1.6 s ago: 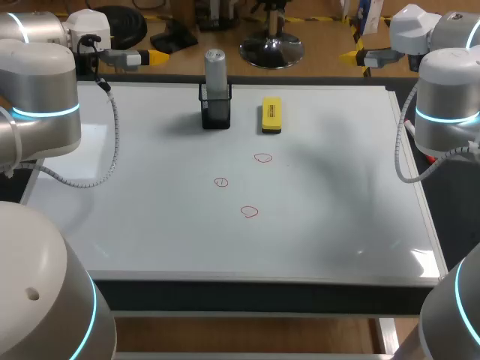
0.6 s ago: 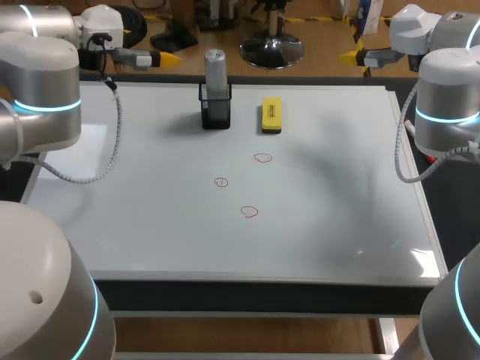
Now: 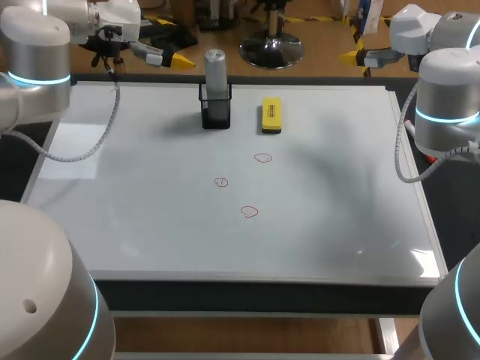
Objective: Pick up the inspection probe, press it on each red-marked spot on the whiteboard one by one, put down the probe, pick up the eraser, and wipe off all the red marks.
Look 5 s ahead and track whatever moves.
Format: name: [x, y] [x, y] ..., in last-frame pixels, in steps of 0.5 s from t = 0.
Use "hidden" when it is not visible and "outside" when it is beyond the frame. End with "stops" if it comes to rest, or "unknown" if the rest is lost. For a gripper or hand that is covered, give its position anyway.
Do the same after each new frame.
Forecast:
gray cylindrical inspection probe: [217, 86] [217, 86] [217, 86] [217, 86] [217, 86] [217, 86] [217, 88] [218, 87] [216, 78] [215, 64] [209, 52]
robot's left gripper: [184, 44] [198, 48] [210, 60] [221, 69] [227, 74] [230, 72] [230, 73] [230, 71] [227, 60] [227, 44] [221, 30]

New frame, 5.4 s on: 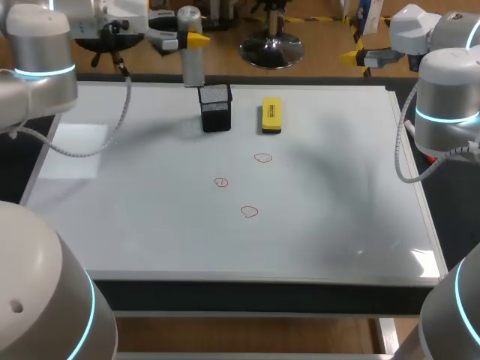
gray cylindrical inspection probe: [191, 47] [167, 58] [146, 73] [134, 84] [131, 87] stops
robot's left gripper: [201, 28] [175, 39] [154, 54] [141, 66] stops
robot's right gripper: [363, 40] [363, 40] [363, 40] [363, 40] [363, 40] [342, 48] [329, 56] [317, 61] [315, 62] [314, 61] [297, 82]

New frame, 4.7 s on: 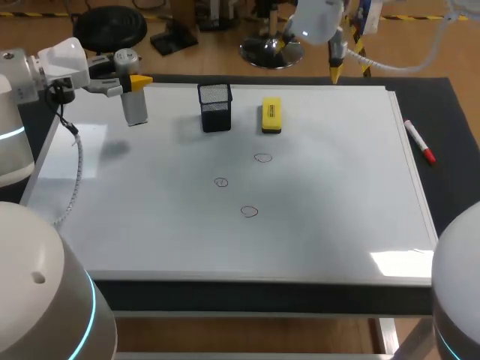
yellow whiteboard eraser: [271, 115] [271, 115] [271, 115] [271, 115] [271, 115] [272, 115] [284, 109] [313, 110] [344, 125] [361, 134] [364, 136]
robot's right gripper: [306, 67] [292, 90] [278, 105] [277, 111] [276, 112] [275, 114] [282, 110] [314, 105] [346, 123] [364, 135] [364, 135]

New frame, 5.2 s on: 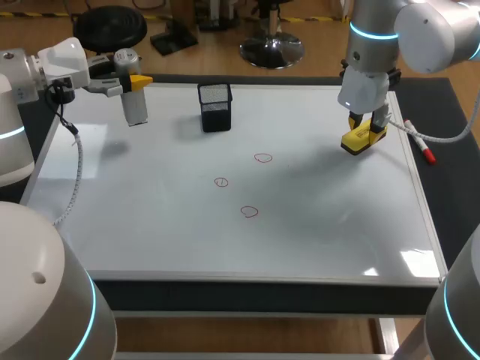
gray cylindrical inspection probe: [131, 87] [133, 90] [163, 108] [193, 126] [209, 141] [213, 150] [216, 152] [217, 153] [216, 152] [216, 152] [192, 147]
robot's left gripper: [140, 67] [142, 70] [174, 90] [210, 107] [222, 128] [225, 134] [227, 136] [228, 136] [227, 135] [226, 135] [202, 128]

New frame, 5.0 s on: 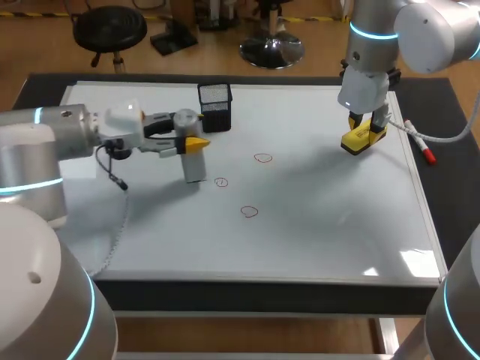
gray cylindrical inspection probe: [191, 146] [153, 152] [127, 167] [113, 180] [112, 184] stops
yellow whiteboard eraser: [364, 136] [364, 136] [364, 136] [364, 136] [364, 136] [340, 140] [300, 150] [257, 161] [227, 174] [212, 176] [211, 178]
robot's left gripper: [199, 128] [160, 131] [132, 144] [118, 158] stops
robot's right gripper: [364, 135] [364, 135] [364, 135] [364, 135] [364, 135] [344, 137] [301, 148] [256, 159] [225, 172] [211, 175] [210, 177]

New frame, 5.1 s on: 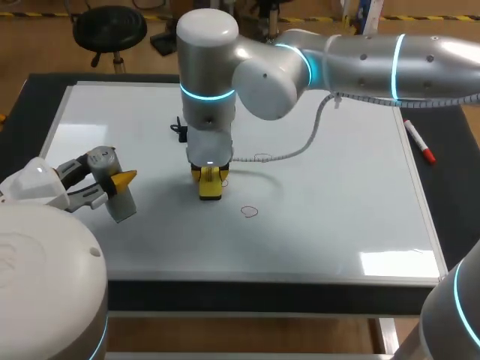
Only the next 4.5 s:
gray cylindrical inspection probe: [113, 184] [113, 184] [113, 184] [113, 184] [113, 184] [113, 184] [113, 184] [121, 176] [131, 166] [161, 144]
yellow whiteboard eraser: [211, 178] [223, 176] [236, 173] [274, 160] [319, 145] [350, 144] [371, 154] [375, 156] stops
robot's left gripper: [117, 161] [117, 161] [117, 160] [117, 160] [117, 160] [117, 160] [117, 160] [117, 160] [126, 153] [167, 124]
robot's right gripper: [210, 177] [224, 179] [236, 176] [262, 149] [316, 134] [363, 147] [377, 155] stops

